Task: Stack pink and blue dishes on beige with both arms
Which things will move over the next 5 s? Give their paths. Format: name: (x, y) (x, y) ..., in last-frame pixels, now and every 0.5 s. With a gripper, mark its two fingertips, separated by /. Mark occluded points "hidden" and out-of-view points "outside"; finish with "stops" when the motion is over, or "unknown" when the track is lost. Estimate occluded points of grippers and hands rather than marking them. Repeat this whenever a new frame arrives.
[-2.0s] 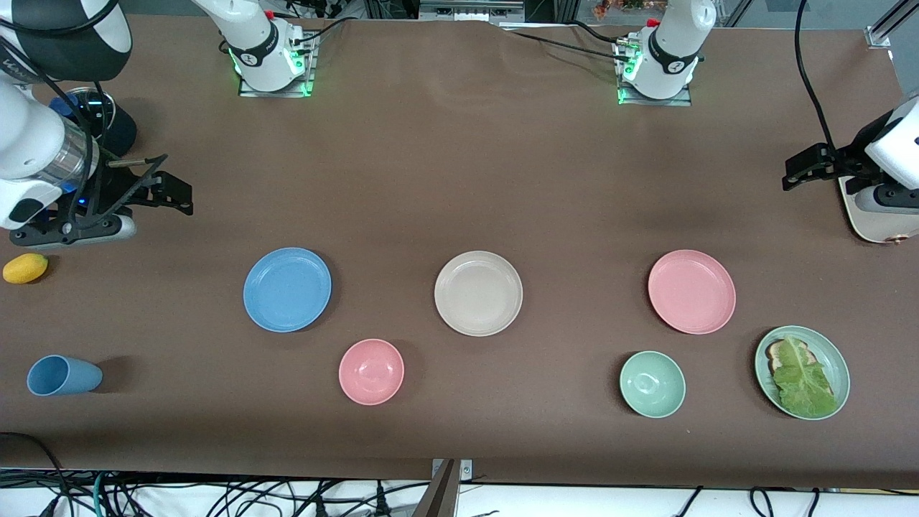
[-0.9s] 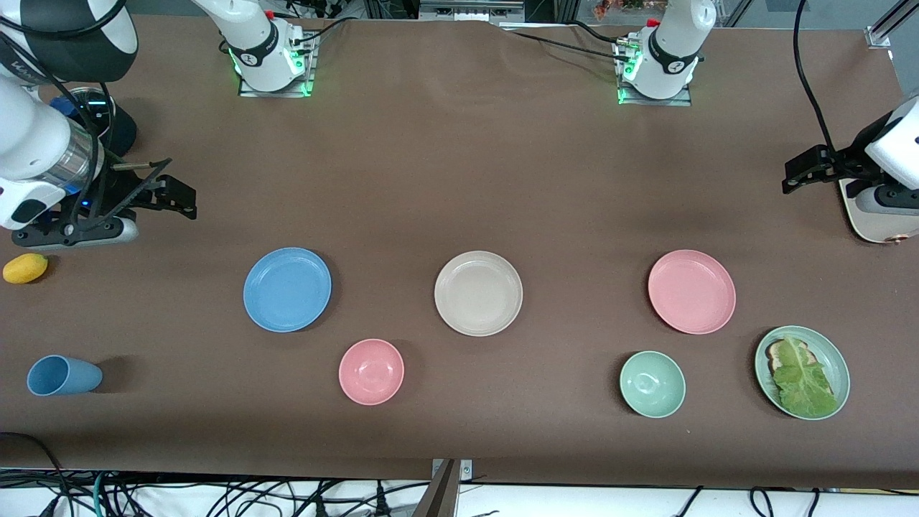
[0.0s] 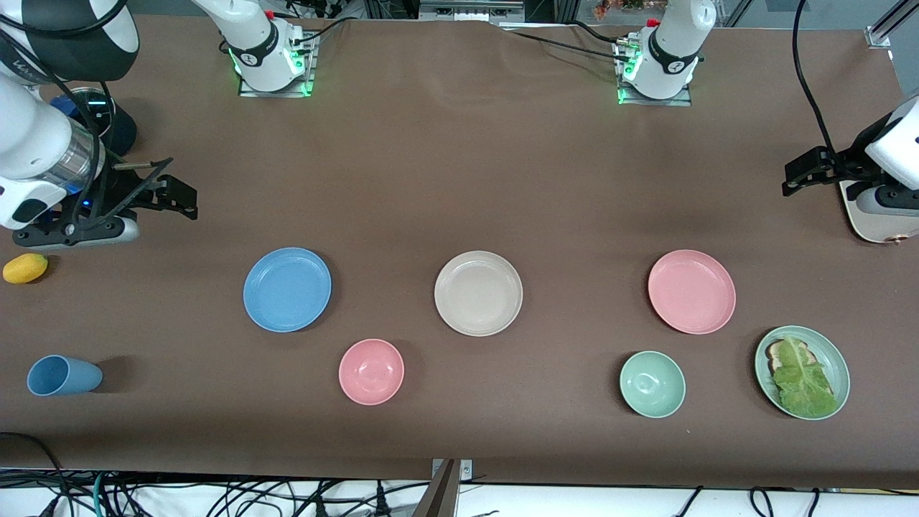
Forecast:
robot's left gripper: (787, 189)/(846, 194) (787, 189)/(846, 194) (787, 190)/(846, 194) (787, 190)/(846, 194) (787, 190)/(846, 194) (787, 190)/(846, 194) (785, 191)/(844, 195) (785, 191)/(843, 196) (784, 191)/(843, 196) (792, 195)/(849, 198) (783, 223)/(833, 222)

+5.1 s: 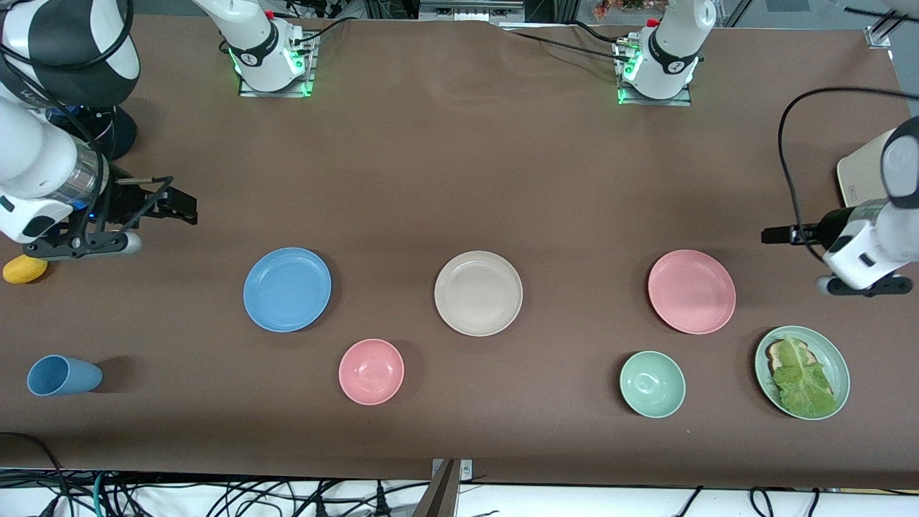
pink plate: (691, 292) (691, 292) (691, 292) (695, 290) (660, 287) (609, 283) (555, 282) (492, 290) (478, 293) stops
blue plate: (287, 289) (287, 289) (287, 289) (287, 289) (287, 289) (287, 289) (287, 289) (288, 289) (292, 288) (310, 286) (329, 284)
robot's left gripper: (765, 236)/(812, 235) (745, 282)/(786, 279) (720, 289)/(756, 286) (722, 287)/(741, 286) (727, 286)/(731, 286) (687, 281)/(689, 281) (587, 269)/(589, 268) (531, 280)/(534, 280) (525, 293)/(542, 290) (548, 301)/(587, 291) (610, 304)/(650, 294)
robot's right gripper: (141, 224)/(193, 220) (144, 229)/(195, 226) (139, 248)/(187, 248) (133, 247)/(182, 250) (150, 267)/(196, 270) (193, 283)/(236, 283) (227, 282)/(264, 282) (237, 288)/(268, 288) (249, 291)/(256, 291) (240, 292)/(242, 292) (257, 293)/(259, 292)

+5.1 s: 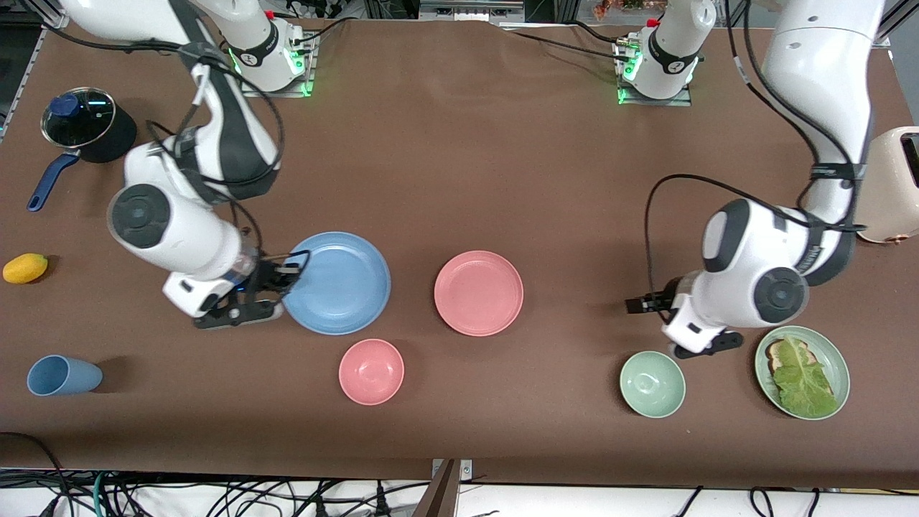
blue plate: (335, 283) (426, 273) (482, 271) (480, 275) (479, 282) (478, 289) stops
robot's left gripper: (631, 303)/(671, 294) (686, 296)/(728, 289) (721, 284)/(766, 277) (754, 245)/(806, 243) (770, 209)/(825, 207) (781, 192)/(838, 191) (781, 181)/(839, 181) (783, 183)/(841, 183) stops
robot's right gripper: (281, 289)/(284, 289) (406, 267)/(409, 267) (435, 268)/(437, 268) (437, 274)/(439, 274) (435, 275)/(441, 275) (421, 275)/(452, 276) (373, 279)/(415, 281) (289, 290)/(336, 292) (270, 286)/(317, 287) (178, 232)/(233, 230) (140, 183)/(196, 182)

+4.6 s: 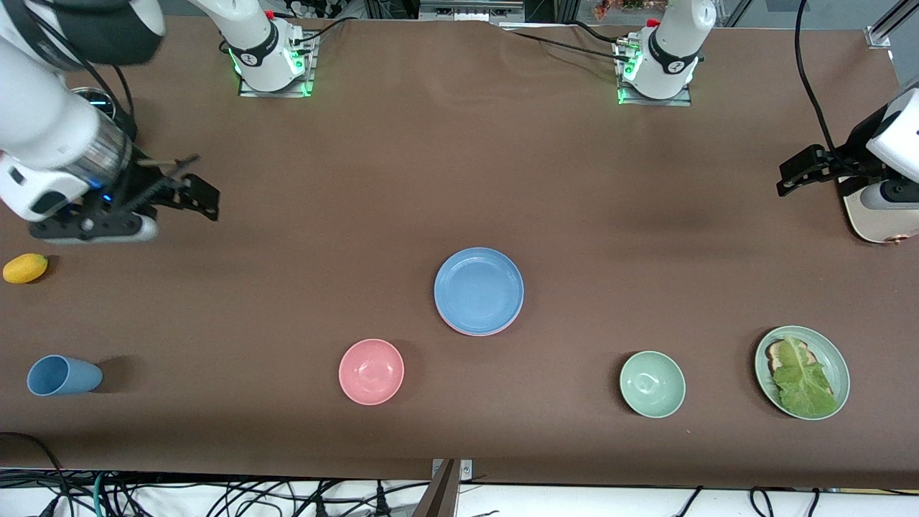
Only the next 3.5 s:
robot's right gripper: (157, 216)/(213, 214) (139, 180)/(195, 179) (133, 170)/(190, 171) (90, 156)/(152, 158) (82, 159)/(146, 162) (99, 172)/(162, 173) (108, 180)/(169, 180) (109, 178)/(170, 178)

